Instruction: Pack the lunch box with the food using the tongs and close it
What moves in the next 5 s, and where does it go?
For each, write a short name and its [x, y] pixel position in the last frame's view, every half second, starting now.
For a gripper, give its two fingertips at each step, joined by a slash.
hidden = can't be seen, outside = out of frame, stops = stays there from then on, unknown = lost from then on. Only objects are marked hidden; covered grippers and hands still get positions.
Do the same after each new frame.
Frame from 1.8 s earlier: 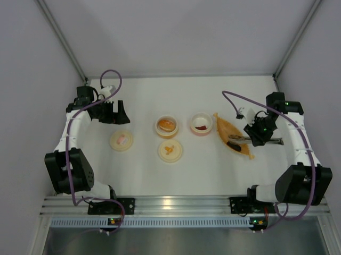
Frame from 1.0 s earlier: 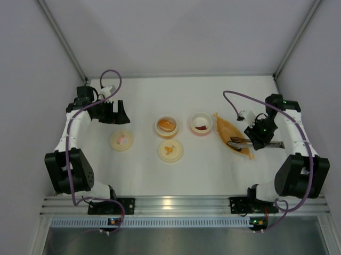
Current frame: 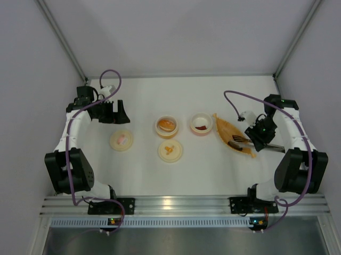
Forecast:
metal tongs: [257, 145] [258, 143] [259, 137] [259, 135] [258, 132] [255, 127] [247, 120] [233, 118] [224, 115] stops
dark spiky food piece: [235, 146] [235, 145] [240, 140] [240, 140] [238, 137] [233, 131] [224, 123] [211, 122] [203, 122] stops
robot's right gripper: [258, 150]/[261, 146] [258, 149]/[261, 145] [260, 141]/[262, 139] [259, 139]/[261, 137] [257, 135]/[259, 133] [253, 132]/[255, 129] [244, 123]/[246, 121] [227, 121]/[229, 119] [221, 119]/[223, 117] stops

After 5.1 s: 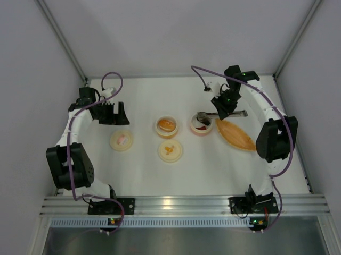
metal tongs: [222, 115] [222, 114] [226, 108] [250, 116] [270, 125] [266, 129] [263, 130] stops
robot's left gripper: [115, 122]/[129, 123] [115, 122]/[129, 123] [115, 122]/[129, 122] [115, 120]/[129, 120] [115, 119]/[129, 119] [115, 119]/[129, 119] [115, 118]/[129, 119] [122, 118]/[136, 123] [153, 134]/[165, 148] [160, 143]/[169, 152] [166, 146]/[173, 152]
robot's right gripper: [221, 119]/[222, 117] [220, 119]/[223, 115] [221, 114]/[224, 111] [267, 115]/[271, 114] [265, 130]/[269, 130] [260, 134]/[271, 133] [260, 127]/[275, 125] [251, 105]/[268, 98] [242, 132]/[258, 128] stops

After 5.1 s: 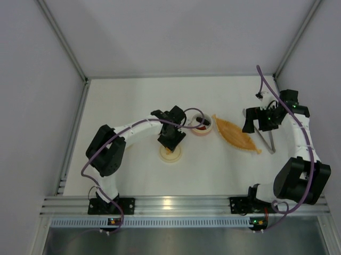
cream lid with orange tab: [170, 151] [170, 152] [170, 144] [169, 125] [168, 119] [168, 118] [168, 121] [167, 122] [167, 123] stops
robot's left gripper: [167, 147]/[173, 152] [170, 150]/[171, 151] [168, 144]/[168, 145] [170, 119]/[171, 120] [164, 115]/[165, 115] [167, 116]/[168, 117] [167, 119]/[168, 119] [165, 120]/[166, 120] [165, 121]/[166, 121] stops
robot's right gripper: [243, 131]/[259, 128] [243, 131]/[259, 129] [243, 132]/[259, 129] [243, 132]/[259, 129] [242, 135]/[258, 133] [242, 135]/[257, 134] stops

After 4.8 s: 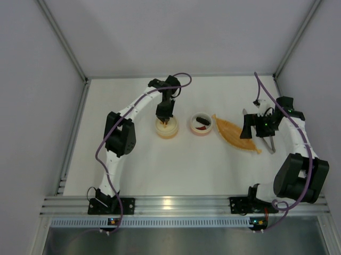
cream lid with orange tab: [167, 125] [167, 125] [167, 125] [167, 125] [167, 126] [169, 128] [164, 129] [161, 129] stops
round orange lunch container: [167, 127] [167, 127] [167, 127] [167, 127] [167, 128] [169, 130] [164, 131] [161, 130] stops
robot's left gripper: [165, 123]/[166, 123] [165, 123]/[166, 123] [165, 123]/[166, 123] [165, 123]/[166, 123] [166, 124]/[167, 124] [168, 125]/[168, 126] [163, 126]/[163, 127] [160, 124]/[160, 126] [158, 122]/[160, 129] [161, 122]/[163, 126] [155, 121]/[155, 121]

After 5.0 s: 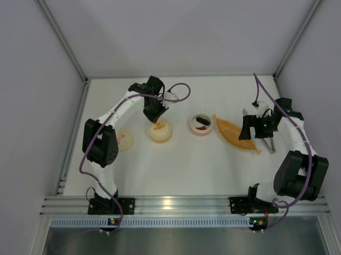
cream lid with pink tab: [121, 140] [121, 140] [121, 140] [121, 140] [122, 140] [125, 134] [144, 119] [190, 154] stops
robot's left gripper: [155, 122]/[155, 122] [159, 130]/[159, 130] [156, 121]/[162, 126] [112, 128]/[123, 130] [116, 139]/[122, 140] [119, 139]/[120, 139] [155, 115]/[155, 115] [188, 152]/[188, 152] [191, 151]/[192, 154] [190, 136]/[196, 144] [139, 117]/[147, 120]
robot's right gripper: [240, 138]/[255, 137] [239, 138]/[255, 137] [239, 138]/[254, 137] [239, 137]/[254, 135] [239, 137]/[254, 135] [239, 137]/[254, 134] [242, 138]/[256, 133] [258, 143]/[272, 139] [259, 145]/[273, 138] [257, 141]/[271, 131] [211, 156]/[213, 140]

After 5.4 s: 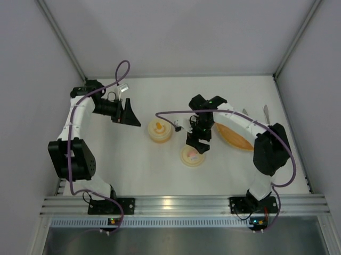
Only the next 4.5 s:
cream lid with pink tab: [192, 155] [192, 155] [192, 155] [192, 155] [195, 144] [205, 123] [210, 119] [207, 119] [204, 121] [202, 120]
robot's left gripper: [134, 124]/[141, 124] [131, 123]/[139, 125] [128, 123]/[135, 123] [126, 122]/[134, 122] [122, 120]/[132, 119] [121, 121]/[132, 118] [121, 120]/[132, 118] [123, 122]/[133, 120] stops
robot's right gripper: [200, 153]/[200, 140] [191, 155]/[190, 144] [193, 156]/[191, 148] [193, 153]/[192, 150] [195, 145]/[195, 145] [210, 121]/[210, 120] [211, 114]/[211, 114] [209, 116]/[209, 115] [206, 119]/[206, 118] [202, 116]/[202, 115]

